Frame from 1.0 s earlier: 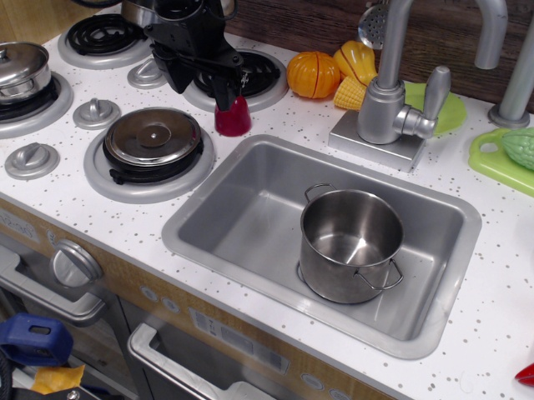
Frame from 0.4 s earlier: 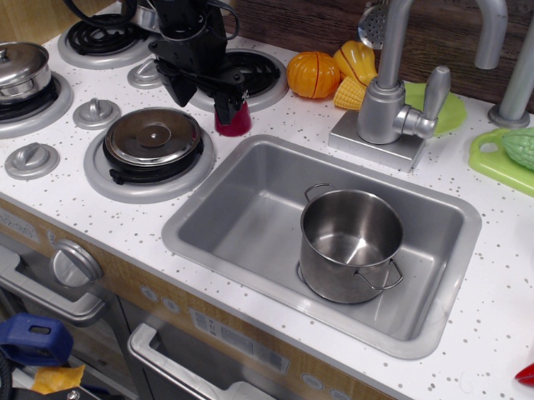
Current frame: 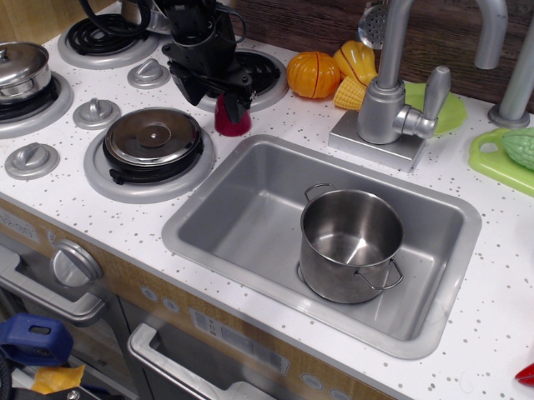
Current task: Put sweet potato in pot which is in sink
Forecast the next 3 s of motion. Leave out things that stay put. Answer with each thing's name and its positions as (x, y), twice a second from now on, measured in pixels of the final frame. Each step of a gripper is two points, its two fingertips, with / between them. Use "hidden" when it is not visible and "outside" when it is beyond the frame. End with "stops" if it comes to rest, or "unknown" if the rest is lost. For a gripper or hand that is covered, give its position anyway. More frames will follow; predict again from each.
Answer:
dark red sweet potato piece: (233, 116) (233, 116) (232, 116) (226, 117) (242, 114) (274, 130) (297, 159)
black robot gripper: (194, 104)/(236, 123) (205, 106)/(244, 123) (210, 110)/(248, 126) (206, 114)/(241, 128) (220, 113)/(260, 126) (249, 131)/(297, 139) (272, 162)/(322, 168)

